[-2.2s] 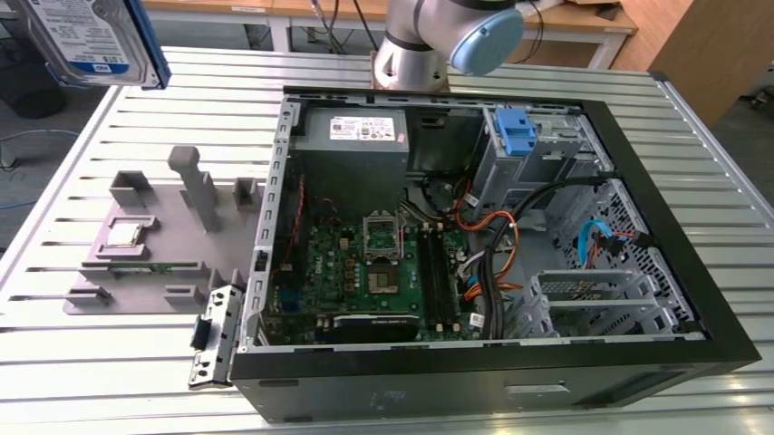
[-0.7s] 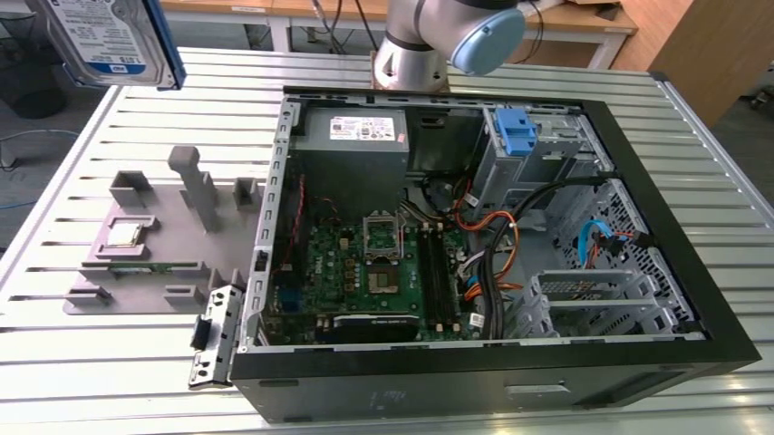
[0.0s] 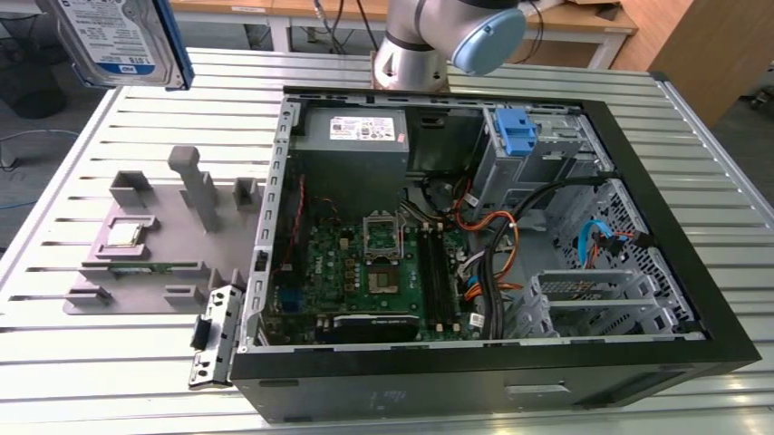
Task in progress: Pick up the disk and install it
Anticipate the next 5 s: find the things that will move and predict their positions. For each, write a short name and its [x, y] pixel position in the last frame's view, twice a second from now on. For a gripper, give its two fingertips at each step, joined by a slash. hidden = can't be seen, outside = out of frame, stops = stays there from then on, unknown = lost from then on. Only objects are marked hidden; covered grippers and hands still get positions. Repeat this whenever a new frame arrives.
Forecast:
hard disk in blue caddy: [109, 17] [110, 17] [117, 17] [128, 18] [138, 18] [143, 18] [148, 18] [152, 18] [156, 18] [160, 19] [164, 19]

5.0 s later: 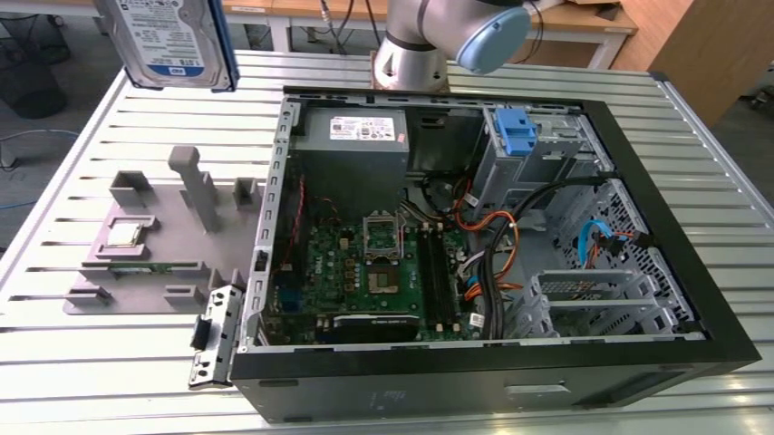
hard disk in blue caddy: [164, 19] [171, 19] [177, 20] [183, 21] [181, 23] [179, 26] [176, 30] stops

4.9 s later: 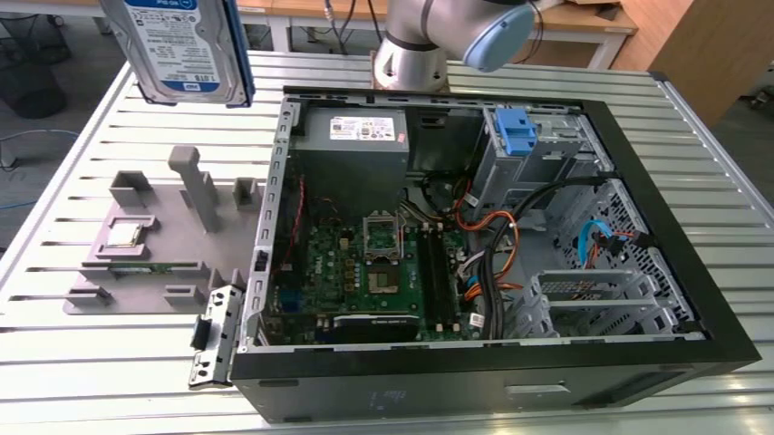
hard disk in blue caddy: [177, 35] [188, 35] [200, 35] [213, 35] [227, 36] [240, 36] [253, 36] [265, 36] [279, 36] [294, 37] [310, 37]

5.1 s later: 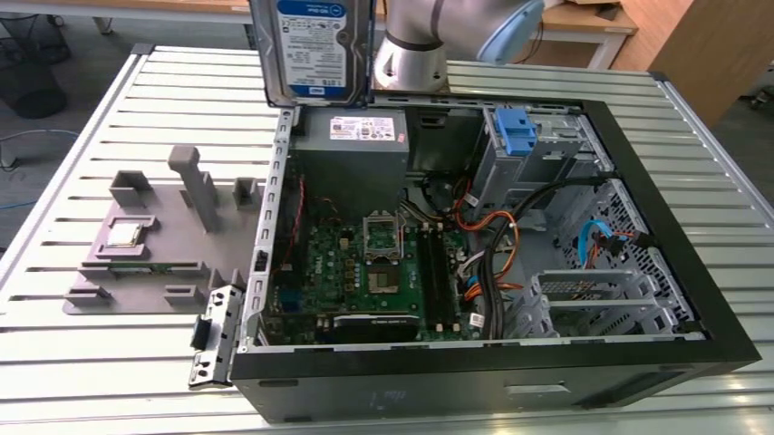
hard disk in blue caddy: [313, 37] [331, 37] [351, 38] [370, 39] [387, 40] [409, 41] [429, 41] [438, 42] [448, 43] [458, 43] [460, 46]
gripper: outside outside outside outside outside/[390, 0] outside/[413, 2] outside/[432, 3] outside/[451, 4] outside/[464, 5] stops

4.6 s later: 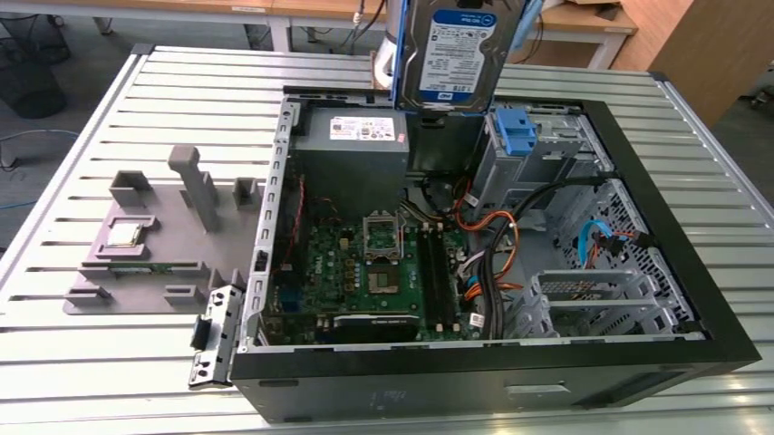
hard disk in blue caddy: [460, 43] [461, 47] [462, 50] [463, 53] [464, 57] [467, 62] [469, 67] [472, 73] [474, 79] [476, 86] [479, 92]
gripper: outside/[466, 5] outside/[466, 8] outside/[467, 10] outside/[468, 14] [466, 3]/[470, 19] [468, 8]/[472, 24] [470, 13]/[474, 29] [472, 18]/[476, 35] [474, 24]/[479, 42] [476, 30]/[481, 49] [479, 37]/[484, 57]

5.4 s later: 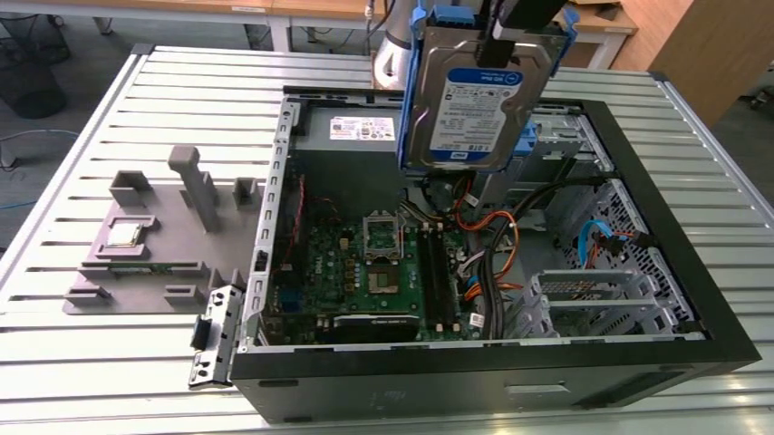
hard disk in blue caddy: [481, 98] [485, 107] [488, 117] [492, 126] [495, 133] [498, 141] [502, 144] [507, 147] [511, 149] [520, 151] [546, 152]
gripper: [481, 44]/[487, 64] [484, 52]/[490, 73] [488, 61]/[494, 83] [491, 70]/[497, 93] [494, 79]/[501, 103] [497, 87]/[504, 112] [500, 94]/[508, 120] [501, 96]/[508, 122] [501, 96]/[509, 122] [516, 96]/[525, 123] [545, 98]/[555, 124]

